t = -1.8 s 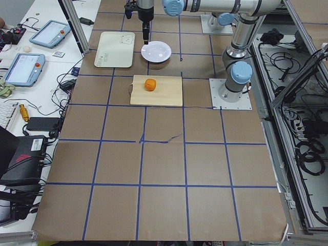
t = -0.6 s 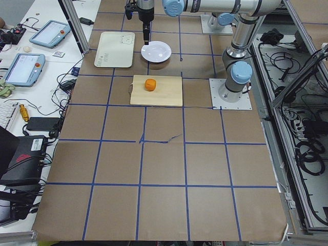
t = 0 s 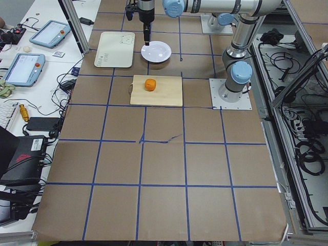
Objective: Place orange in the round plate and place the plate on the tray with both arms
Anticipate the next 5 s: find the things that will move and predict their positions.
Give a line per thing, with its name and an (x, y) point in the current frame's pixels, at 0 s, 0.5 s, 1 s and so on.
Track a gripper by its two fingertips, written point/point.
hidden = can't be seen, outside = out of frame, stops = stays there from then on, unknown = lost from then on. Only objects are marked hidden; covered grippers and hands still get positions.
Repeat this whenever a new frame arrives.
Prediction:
orange: (150, 85) (150, 85) (150, 85) (150, 85) (150, 85) (150, 85) (150, 84) (147, 70) (145, 57) (145, 50) (149, 50)
left gripper: (147, 45)/(147, 43) (147, 49)/(147, 46) (147, 58)/(147, 54) (148, 76)/(148, 71) (148, 81)/(148, 75) (148, 85)/(149, 78) (148, 89)/(149, 81) (146, 75)/(146, 68) (143, 61)/(144, 54) (144, 55)/(145, 48) (149, 54)/(149, 47)

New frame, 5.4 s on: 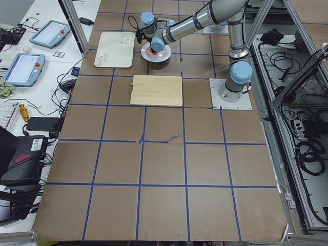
orange: (152, 50) (152, 51) (151, 51) (151, 52) (151, 52) (151, 52) (151, 52) (150, 51) (147, 48) (140, 46) (124, 45)
white round plate: (156, 52) (156, 52) (156, 52) (156, 52) (156, 52) (156, 52) (156, 52) (155, 51) (152, 48) (145, 45) (129, 44)
left gripper: (152, 54)/(152, 47) (148, 54)/(148, 48) (143, 54)/(143, 48) (140, 53)/(140, 48) (144, 49)/(144, 44) (147, 46)/(147, 42) (148, 47)/(148, 43) stops
right gripper: outside outside outside outside outside (158, 45)/(161, 41) (159, 47)/(162, 43) (160, 48)/(162, 43) (156, 45)/(158, 41) (150, 41)/(151, 38) (134, 41)/(136, 37)

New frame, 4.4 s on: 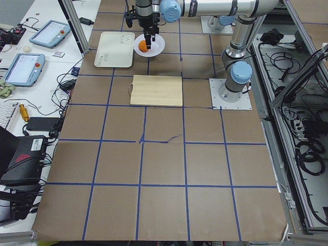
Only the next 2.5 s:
orange: (144, 46) (128, 45) (112, 45) (113, 46) stops
white round plate: (149, 45) (133, 44) (117, 44) (117, 45) stops
right gripper: (153, 42)/(155, 38) (138, 41)/(139, 38) (122, 40)/(124, 37) (123, 33)/(126, 30) (123, 29)/(127, 26) outside

